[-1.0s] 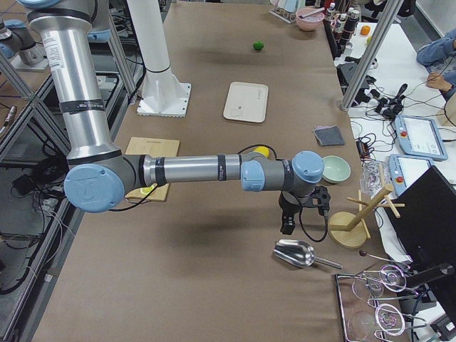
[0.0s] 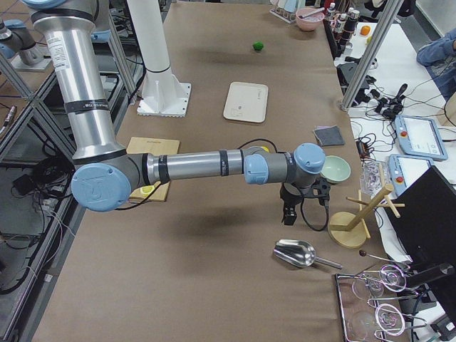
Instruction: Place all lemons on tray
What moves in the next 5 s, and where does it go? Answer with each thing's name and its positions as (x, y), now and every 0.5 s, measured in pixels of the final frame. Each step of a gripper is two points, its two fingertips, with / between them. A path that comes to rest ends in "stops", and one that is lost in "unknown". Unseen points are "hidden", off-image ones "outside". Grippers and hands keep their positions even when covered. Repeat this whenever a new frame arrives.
yellow lemon: (260, 154) (260, 154) (260, 154) (260, 154) (260, 154) (260, 154) (260, 153) (260, 148) (257, 132) (254, 116) (250, 105)
robot's left gripper: outside outside outside outside/(257, 2) (266, 0)/(266, 7) (268, 21)/(269, 28) (266, 32)/(266, 39) (262, 39)/(261, 46) (258, 43)/(257, 50) stops
robot's right gripper: (283, 200)/(285, 222) (279, 178)/(282, 198) (271, 156)/(273, 174) (267, 142)/(271, 158) (263, 141)/(267, 156) (261, 146)/(266, 161) (259, 148)/(264, 163) (261, 145)/(265, 157) (266, 120)/(271, 131) (258, 103)/(264, 113) (246, 102)/(253, 111)

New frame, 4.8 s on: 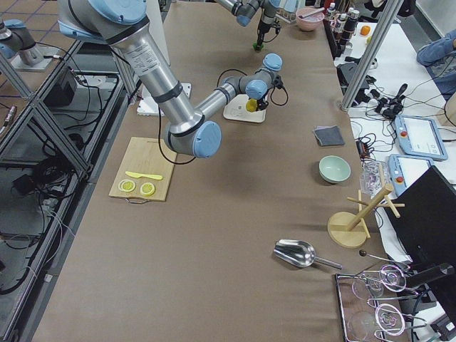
yellow lemon: (252, 105) (247, 104) (242, 103) stops
green lime: (258, 46) (258, 47) (257, 47) (256, 55) (253, 69) (251, 83) (250, 86) stops
robot's left gripper: (257, 46)/(256, 50) (257, 41)/(257, 45) (258, 44)/(258, 47) (250, 67)/(249, 69) (251, 81)/(251, 83) (249, 85)/(248, 88) (248, 86)/(247, 89) (251, 81)/(250, 86) (262, 61)/(262, 64) (279, 27)/(277, 32) (275, 6)/(271, 14)
robot's right gripper: (249, 101)/(256, 111) (244, 103)/(251, 112) (250, 97)/(259, 109) (261, 98)/(270, 111) (262, 116)/(271, 131) (267, 140)/(276, 157) (272, 163)/(278, 182) (274, 181)/(277, 202) (276, 193)/(278, 215) (276, 193)/(277, 215) (271, 196)/(271, 218)

